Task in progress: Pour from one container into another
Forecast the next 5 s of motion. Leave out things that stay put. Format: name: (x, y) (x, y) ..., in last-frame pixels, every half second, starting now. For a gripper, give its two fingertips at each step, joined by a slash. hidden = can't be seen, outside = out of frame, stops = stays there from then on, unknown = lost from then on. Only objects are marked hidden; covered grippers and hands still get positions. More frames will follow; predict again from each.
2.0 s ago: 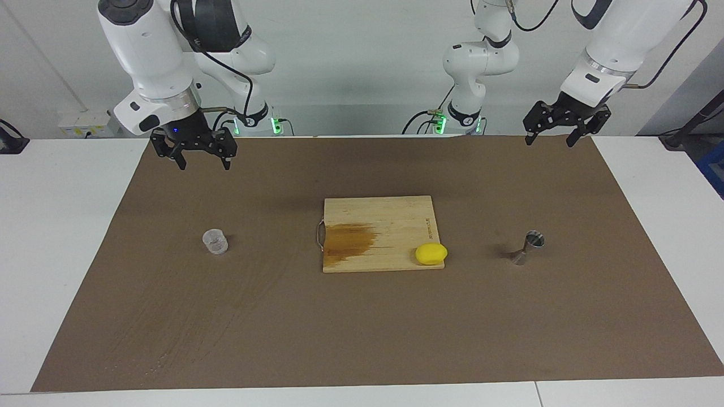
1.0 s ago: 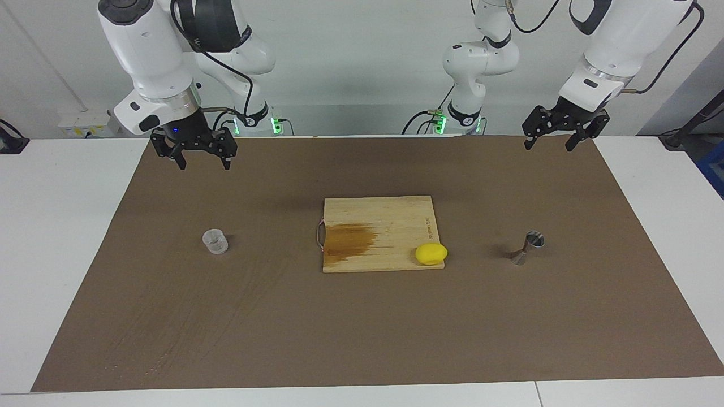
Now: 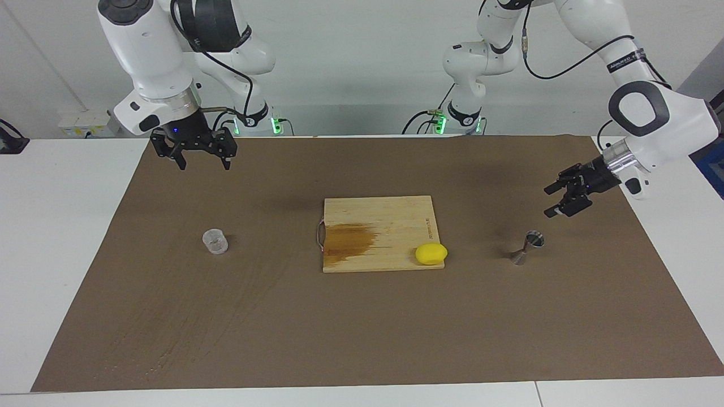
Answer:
metal jigger: (527, 248) (527, 248) (527, 248) (527, 248) (528, 248) (524, 249) (481, 240) (405, 218) (359, 210) (352, 219) (351, 219)
robot's left gripper: (548, 214)/(548, 193) (557, 238)/(533, 214) (562, 247)/(533, 224) (560, 257)/(529, 236) (551, 257)/(534, 246) (546, 257)/(529, 245) (505, 241)/(488, 227) (399, 221)/(387, 208) (352, 218)/(343, 205) (350, 225)/(341, 212) (350, 228)/(341, 215)
robot's right gripper: (185, 167)/(226, 167) (185, 167)/(226, 167) (185, 167)/(226, 167) (185, 167)/(226, 167) (185, 167)/(226, 167) (185, 167)/(226, 167) (185, 167)/(226, 167) (180, 169)/(219, 171) (181, 177)/(207, 191) (187, 205)/(196, 229) (193, 215)/(193, 239)

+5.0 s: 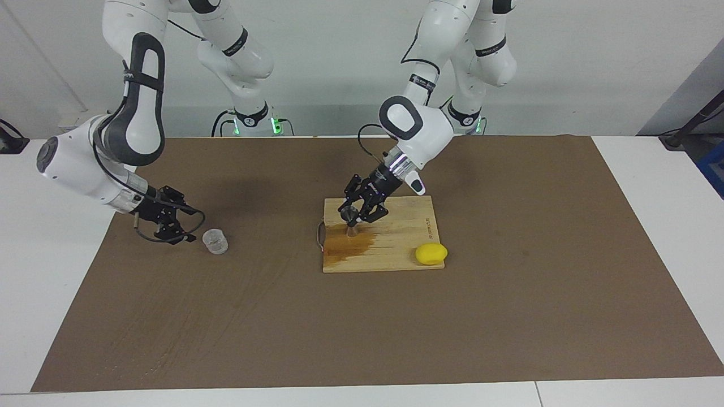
small clear plastic cup: (215, 241) (215, 241) (215, 241) (215, 241) (215, 241) (216, 240) (217, 239) (220, 239) (223, 238) (247, 229) (289, 217)
robot's left gripper: (350, 228)/(341, 215) (359, 232)/(342, 209) (361, 220)/(343, 197) (398, 218)/(378, 199) (494, 233)/(476, 220) (563, 227)/(555, 211) (579, 206)/(592, 192) (539, 178)/(573, 173) (533, 151)/(570, 148) (534, 143)/(571, 140) (534, 142)/(571, 139)
robot's right gripper: (193, 215)/(193, 239) (195, 220)/(192, 244) (205, 228)/(201, 252) (213, 229)/(209, 252) (215, 231)/(212, 251) (216, 232)/(211, 253) (218, 233)/(213, 253) (224, 234)/(219, 253) (225, 236)/(221, 251) (255, 225)/(253, 241) (296, 213)/(296, 229)

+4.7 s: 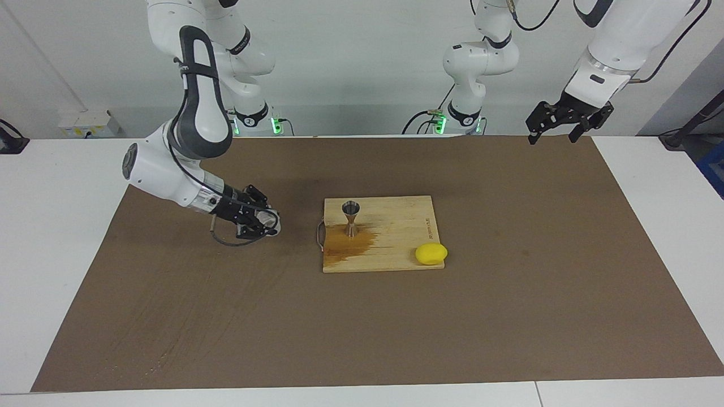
small clear plastic cup: (268, 222) (307, 212) (319, 211) (326, 210) (330, 207) (333, 202) (334, 199) (334, 199) (333, 200) (331, 204) (324, 212)
robot's right gripper: (277, 217)/(275, 233) (314, 211)/(314, 226) (333, 204)/(334, 219) (330, 207)/(333, 220) (335, 205)/(339, 218) (335, 203)/(343, 214) (334, 200)/(344, 210) (334, 199)/(345, 209) (336, 198)/(346, 208) (336, 202)/(342, 214) (331, 209)/(334, 222)

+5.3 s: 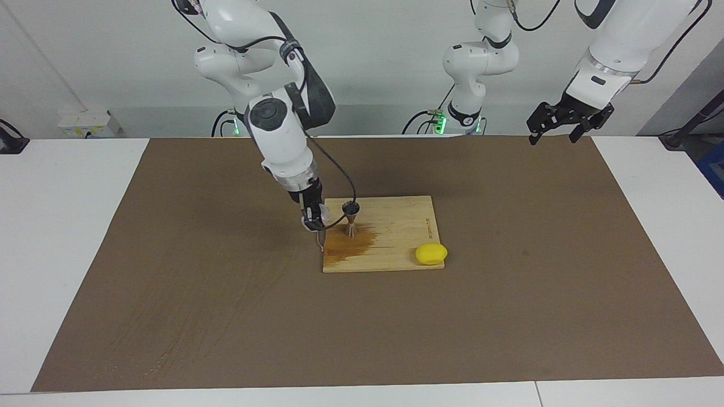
small clear plastic cup: (315, 218) (288, 226) (257, 233) (238, 237) (232, 240) stops
robot's right gripper: (321, 215)/(321, 229) (299, 223)/(296, 239) (266, 230)/(262, 246) (247, 232)/(243, 247) (241, 236)/(237, 251) (241, 235)/(236, 251) (234, 229)/(226, 257) (220, 229)/(212, 256) (202, 227)/(205, 248) (186, 230)/(202, 243) (178, 232)/(203, 240)

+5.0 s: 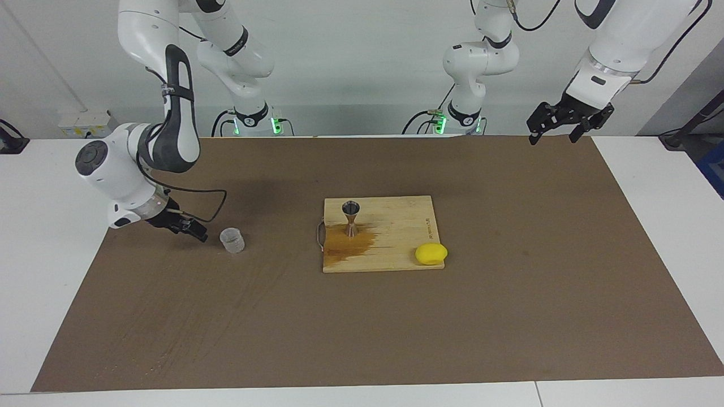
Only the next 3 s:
robot's right gripper: (178, 232)/(203, 240) (189, 235)/(220, 239) (192, 212)/(228, 213) (184, 179)/(225, 181) (191, 165)/(231, 167) stops

